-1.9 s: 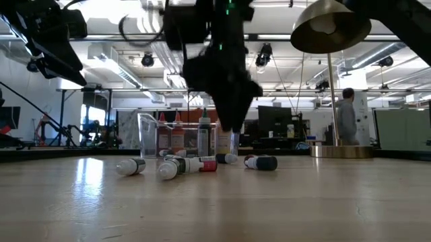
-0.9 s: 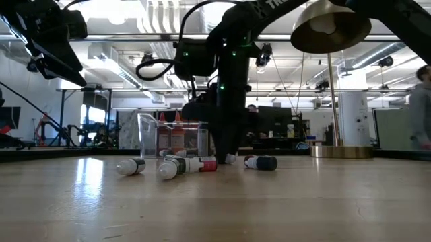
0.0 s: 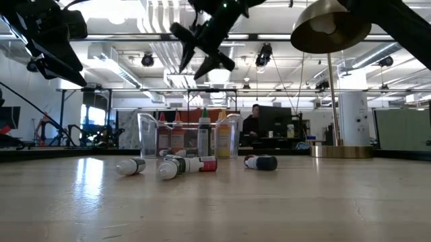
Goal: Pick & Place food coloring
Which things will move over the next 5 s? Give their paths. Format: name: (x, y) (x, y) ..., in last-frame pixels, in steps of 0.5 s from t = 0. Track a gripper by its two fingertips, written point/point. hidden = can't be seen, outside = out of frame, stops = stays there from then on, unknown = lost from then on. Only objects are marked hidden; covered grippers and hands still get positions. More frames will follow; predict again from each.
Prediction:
small dark blue dropper bottle: (262, 163) (262, 163) (262, 163) (262, 163) (259, 162) (203, 93) (191, 127) (193, 153) stops
small dark brown dropper bottle: hidden hidden hidden hidden hidden (263, 161) (263, 161) (263, 161) (266, 161) (268, 161) (231, 116)
robot's right gripper: (179, 72)/(191, 79) (254, 102)/(265, 102) (275, 149)/(288, 148) (261, 159)/(277, 157) (259, 171)/(269, 170) (186, 86)/(190, 88) (183, 72)/(193, 77) (227, 98)/(242, 102) (258, 156)/(281, 154) (260, 168)/(276, 166) (212, 106)/(216, 107)

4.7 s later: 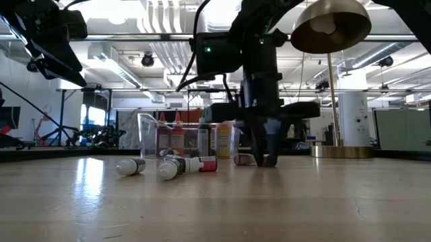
small dark brown dropper bottle: (268, 161) (207, 87) (197, 109) (187, 131) (176, 153) stops
small red-brown dropper bottle: (247, 159) hidden hidden hidden (78, 153) (72, 153) stops
robot's left gripper: (83, 88)/(81, 78) (82, 88)/(81, 79) (82, 88)/(81, 79) (96, 91)/(100, 81) (102, 109)/(110, 110) (86, 124)/(96, 127) (83, 140)/(95, 144) (66, 132)/(82, 137) (76, 142)/(92, 146) (81, 142)/(97, 144) (64, 137)/(81, 137)
robot's right gripper: (263, 166)/(270, 166) (202, 86)/(206, 88) (196, 87)/(209, 91) (189, 76)/(208, 80) (205, 80)/(224, 83) (205, 81)/(224, 83) (207, 81)/(225, 83) (210, 86)/(222, 89) (208, 85)/(217, 88) stops

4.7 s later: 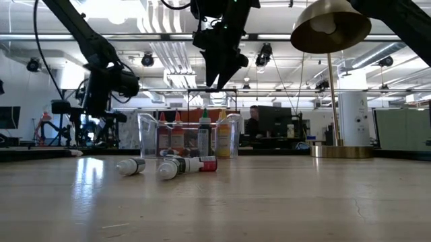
small red-brown dropper bottle: (72, 153) (72, 153) (73, 153) (72, 153) (71, 153) (71, 153) (71, 153) (75, 153) (79, 153) (88, 151) (120, 122)
robot's left gripper: (77, 135)/(93, 135) (58, 141)/(76, 141) (54, 143)/(72, 144) (59, 144)/(78, 145) (84, 123)/(100, 125) (78, 139)/(95, 141) (72, 146)/(90, 147) (80, 148)/(97, 148) (79, 150)/(94, 149) (81, 152)/(86, 151) (116, 122)/(120, 122)
robot's right gripper: (209, 87)/(218, 89) (208, 87)/(216, 89) (207, 87)/(215, 89) (207, 87)/(215, 89) (207, 87)/(215, 89) (207, 87)/(216, 89) (208, 87)/(217, 90) (210, 88)/(219, 90) (214, 89)/(222, 91) (214, 89)/(222, 91) (211, 78)/(220, 81)

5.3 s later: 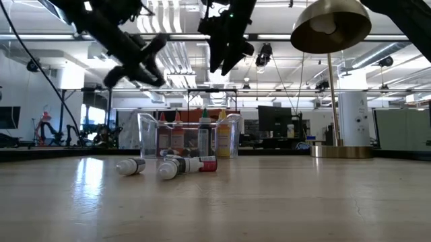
small red-brown dropper bottle: (157, 82) (163, 116) (166, 153) (162, 154) stops
small gray-labeled dropper bottle: (131, 167) (131, 167) (131, 167) (131, 167) (131, 167) (130, 167) (130, 144) (147, 102) (173, 108) (184, 153) (184, 153)
robot's left gripper: (160, 83)/(163, 81) (169, 101)/(178, 95) (168, 79)/(176, 68) (144, 127)/(154, 115) (124, 148)/(143, 143) (113, 166)/(138, 163) (131, 166)/(135, 166) (162, 81)/(165, 80) (169, 104)/(175, 102) (172, 84)/(178, 77) (194, 113)/(184, 113)
robot's right gripper: (212, 73)/(221, 76) (215, 58)/(224, 61) (220, 63)/(228, 66) (221, 67)/(228, 70) (227, 73)/(233, 75) (231, 81)/(236, 82) (228, 80)/(233, 81) (223, 47)/(230, 50) (228, 50)/(238, 54) (229, 54)/(238, 57) (239, 65)/(246, 66)

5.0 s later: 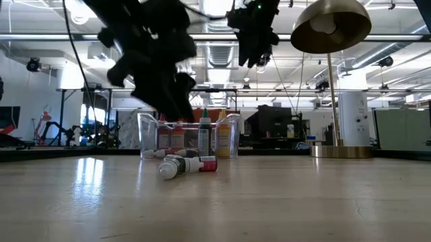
small dark dropper bottle: (176, 161) (176, 161) (177, 161) (174, 133) (172, 108) (188, 153) stops
robot's left gripper: (192, 120)/(182, 120) (189, 151)/(174, 153) (184, 165)/(178, 167) (186, 107)/(186, 108) (175, 103)/(178, 102) (171, 80)/(176, 80) (169, 57)/(172, 49) (131, 95)/(128, 91) (136, 89)/(126, 81) (135, 94)/(121, 90) (150, 117)/(144, 106)
robot's right gripper: (240, 66)/(248, 68) (248, 76)/(255, 76) (248, 76)/(255, 76) (247, 70)/(254, 70) (241, 63)/(249, 63) (240, 63)/(248, 63) (236, 58)/(240, 58) (226, 36)/(235, 42) (262, 18)/(278, 29) (305, 30)/(325, 41) (309, 66)/(328, 75)

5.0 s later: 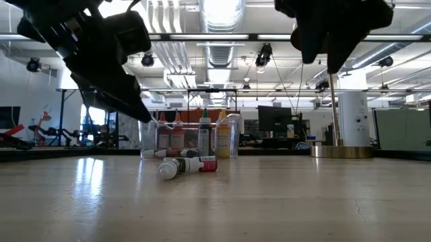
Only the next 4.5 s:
small red dropper bottle: (200, 164) (200, 164) (201, 164) (197, 143) (187, 95) (182, 106) (179, 151) (179, 151) hidden hidden
small black white-capped bottle: (184, 165) (184, 165) (180, 166) (177, 166) stops
robot's left gripper: (149, 115)/(142, 103) (208, 137)/(215, 133) (207, 163)/(213, 167) (213, 166)/(214, 166) (188, 74)/(189, 74) (179, 85)/(187, 84) (171, 43)/(169, 30) (183, 114)/(183, 105) (184, 164)/(184, 168) (181, 167)/(182, 167)
robot's right gripper: (310, 64)/(330, 72) (313, 85)/(315, 92) (305, 94)/(308, 97) (298, 99)/(304, 99) (279, 71)/(289, 73) (274, 69)/(287, 73) (275, 75)/(284, 76) (279, 85)/(286, 84) (280, 87)/(287, 86) (287, 96)/(293, 93)

